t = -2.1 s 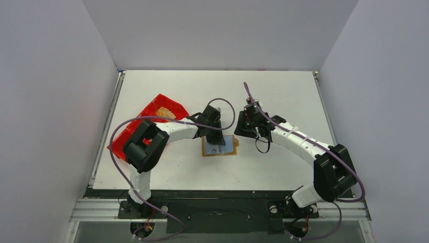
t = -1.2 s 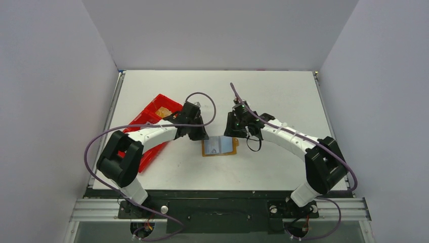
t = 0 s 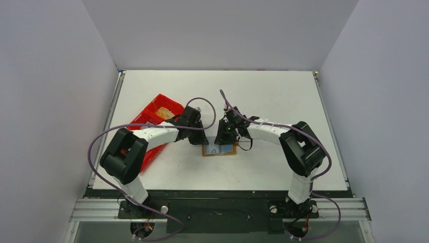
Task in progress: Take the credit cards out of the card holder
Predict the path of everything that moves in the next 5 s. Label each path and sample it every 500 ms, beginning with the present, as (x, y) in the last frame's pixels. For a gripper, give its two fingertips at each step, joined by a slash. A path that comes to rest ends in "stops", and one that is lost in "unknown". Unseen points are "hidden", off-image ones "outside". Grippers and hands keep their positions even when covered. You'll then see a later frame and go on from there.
silver credit card: (212, 146) (214, 145) (216, 144) (216, 144) (217, 144) (217, 144) (217, 144) (220, 144) (223, 143) (225, 143) (227, 143)
robot's right gripper: (215, 142)/(220, 143) (216, 142)/(220, 143) (216, 141)/(220, 143) (219, 140)/(223, 142) (222, 138)/(223, 140) (222, 138)/(223, 140) (222, 138)/(223, 139) (225, 139)/(226, 139) (229, 139)/(229, 139) (231, 138)/(232, 139) (233, 137)/(234, 138)

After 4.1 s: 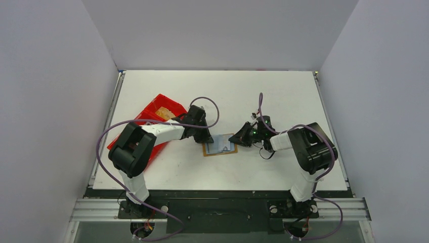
silver credit card: (224, 143) (225, 143) (227, 143) (229, 142) (225, 135) (221, 128) (214, 121) (195, 121) (173, 124) (155, 131) (155, 132)
robot's left gripper: (212, 141)/(213, 141) (212, 141)/(213, 141) (212, 141)/(213, 141) (210, 138)/(214, 137) (211, 129)/(217, 126) (215, 127)/(219, 123) (219, 122)/(219, 122) (211, 124)/(211, 123) (167, 122)/(167, 121) (148, 126)/(149, 126) (149, 129)/(151, 127)
robot's right gripper: (229, 139)/(230, 140) (231, 138)/(232, 139) (233, 137)/(234, 138) (233, 137)/(234, 137) (231, 127)/(231, 128) (225, 118)/(225, 119) (222, 117)/(223, 118) (221, 113)/(230, 120) (226, 118)/(236, 123) stops

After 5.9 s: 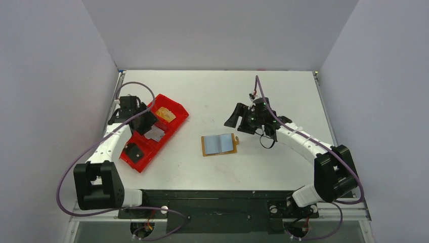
robot's left gripper: (151, 128)/(159, 121) (177, 126)/(187, 121) (182, 129)/(192, 124) (182, 129)/(192, 124) (182, 129)/(192, 125) (182, 129)/(193, 125) (183, 130)/(193, 126) (190, 135)/(196, 132) (201, 142)/(201, 141) (205, 146)/(206, 145) (208, 146)/(208, 146)
robot's right gripper: (225, 124)/(237, 129) (217, 130)/(231, 132) (208, 139)/(222, 139) (209, 144)/(220, 144) (208, 144)/(217, 144) (210, 146)/(217, 145) (213, 145)/(215, 145) stops

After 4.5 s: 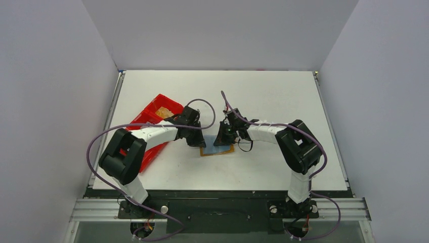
robot's left gripper: (205, 146)/(206, 146) (208, 147)/(208, 146) (213, 143)/(214, 143) (222, 144)/(223, 144) (215, 135)/(216, 135) (189, 132)/(193, 131) (187, 133)/(191, 131) (187, 133)/(191, 131) (189, 135)/(193, 133) (199, 144)/(201, 143) (204, 144)/(205, 143)
robot's right gripper: (214, 145)/(215, 145) (214, 144)/(217, 144) (222, 133)/(227, 134) (235, 135)/(240, 137) (228, 136)/(234, 137) (208, 141)/(218, 141) (207, 146)/(218, 145) (208, 146)/(216, 145) (209, 144)/(211, 144) stops

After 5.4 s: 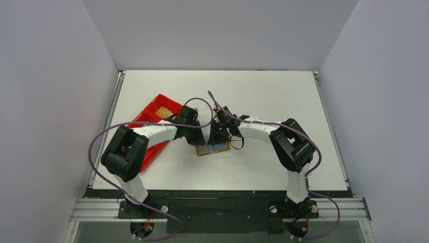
robot's left gripper: (205, 143)/(206, 143) (205, 143)/(206, 143) (209, 141)/(210, 141) (214, 139)/(215, 139) (221, 140)/(222, 140) (222, 141)/(223, 141) (221, 137)/(222, 137) (207, 129)/(211, 128) (196, 134)/(202, 132) (192, 137)/(197, 134) (191, 137)/(197, 135)
robot's right gripper: (209, 143)/(212, 143) (217, 140)/(224, 140) (222, 136)/(229, 136) (225, 134)/(233, 135) (232, 134)/(240, 134) (232, 134)/(240, 134) (232, 134)/(241, 135) (230, 132)/(241, 133) (216, 135)/(228, 135) (210, 142)/(220, 141) (208, 148)/(218, 146)

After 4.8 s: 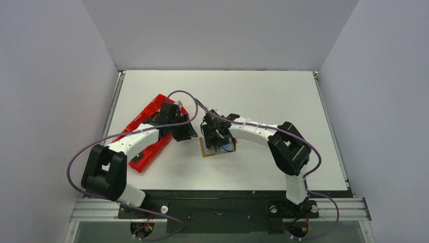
robot's left gripper: (191, 137)/(197, 135) (191, 137)/(197, 135) (191, 137)/(196, 135) (196, 143)/(197, 142) (200, 147)/(201, 147) (200, 147)/(201, 147) (200, 147)/(201, 147) (201, 147)/(202, 146) (202, 145)/(203, 145) (209, 137)/(209, 137) (218, 136)/(218, 135)

